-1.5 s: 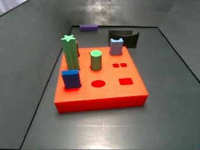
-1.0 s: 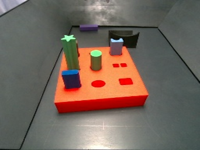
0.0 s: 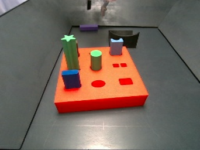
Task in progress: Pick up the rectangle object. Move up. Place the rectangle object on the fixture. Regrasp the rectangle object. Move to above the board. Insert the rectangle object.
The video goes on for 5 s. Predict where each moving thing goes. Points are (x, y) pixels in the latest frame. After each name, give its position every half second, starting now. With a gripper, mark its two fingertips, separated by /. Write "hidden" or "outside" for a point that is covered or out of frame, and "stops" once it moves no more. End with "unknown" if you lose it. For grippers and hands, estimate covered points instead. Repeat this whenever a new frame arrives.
purple rectangular block: (89, 28) (89, 28) (89, 28) (89, 28) (88, 28) (87, 29) (86, 30) (85, 31) (84, 31) (84, 27) (83, 19)
gripper: (103, 16)/(90, 11) (101, 21)/(91, 16) (99, 25)/(92, 19) (96, 29)/(91, 23) (96, 30)/(93, 24) (96, 34)/(94, 28) (96, 34)/(95, 31) (95, 34)/(95, 31) (94, 35)/(94, 32) (94, 29)/(94, 27) (95, 22)/(94, 19)

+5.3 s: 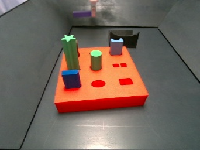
purple rectangular block: (83, 14) (82, 3) (89, 4) (99, 9) (108, 13) (115, 9) (122, 3) (125, 0) (125, 8) (125, 22) (123, 31)
gripper: (95, 16)/(94, 14) (94, 6)/(94, 4) (97, 2)/(96, 1) (111, 12)/(105, 10) (121, 13)/(113, 12) (127, 6)/(118, 6) (130, 2)/(121, 3) (130, 2)/(121, 2) (128, 15)/(119, 15) (127, 30)/(119, 30) (126, 40)/(119, 40)

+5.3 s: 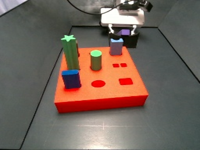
gripper: (131, 40)/(115, 40) (134, 30)/(116, 30) (136, 18)/(117, 18) (141, 8)/(119, 6) (143, 2)/outside (142, 2)/outside outside outside outside (136, 5)/(116, 4) (133, 20)/(114, 20)

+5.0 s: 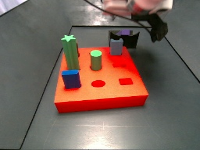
purple rectangular block: (123, 35) hidden hidden hidden (127, 0) hidden hidden hidden hidden hidden (105, 0)
gripper: (133, 20)/(114, 20) (132, 32)/(114, 32) (127, 34)/(119, 34) (132, 18)/(123, 17) outside outside outside outside outside outside outside

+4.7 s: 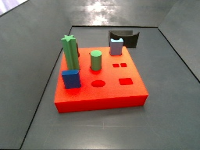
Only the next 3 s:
purple rectangular block: hidden (105, 0) (122, 23) (136, 42) (137, 55) (130, 64) (128, 66)
gripper: outside outside (136, 19)/(118, 19) (146, 38)/(130, 40) (148, 58)/(132, 60) (134, 63)/(119, 64) (139, 68)/(124, 69)

